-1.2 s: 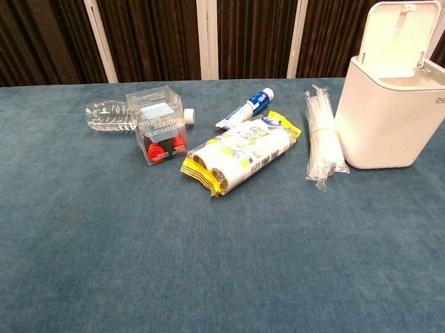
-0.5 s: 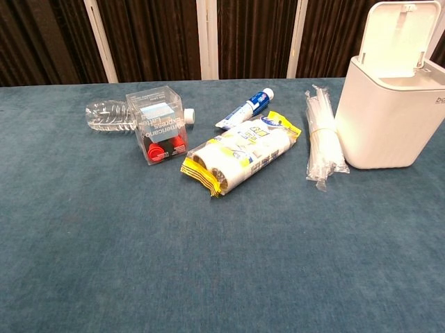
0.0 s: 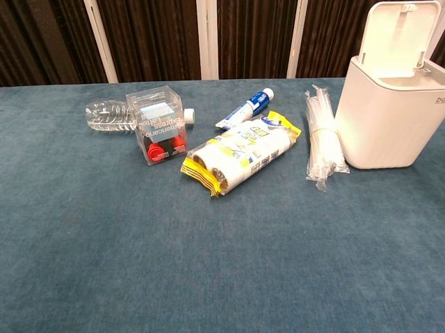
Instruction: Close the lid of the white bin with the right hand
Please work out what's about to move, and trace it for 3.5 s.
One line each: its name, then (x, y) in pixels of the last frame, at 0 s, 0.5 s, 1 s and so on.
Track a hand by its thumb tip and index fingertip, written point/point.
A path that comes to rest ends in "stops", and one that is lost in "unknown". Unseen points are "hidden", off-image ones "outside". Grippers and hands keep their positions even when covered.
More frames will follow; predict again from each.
white bin lid: (398, 39) (398, 39) (398, 39) (401, 39) (404, 49) (406, 62) (403, 70) (401, 72)
right robot hand: outside outside (422, 10)/(412, 3) (428, 17)/(414, 11) (437, 39)/(414, 33) (444, 63)/(412, 57) (444, 79)/(407, 75) (443, 87)/(404, 80)

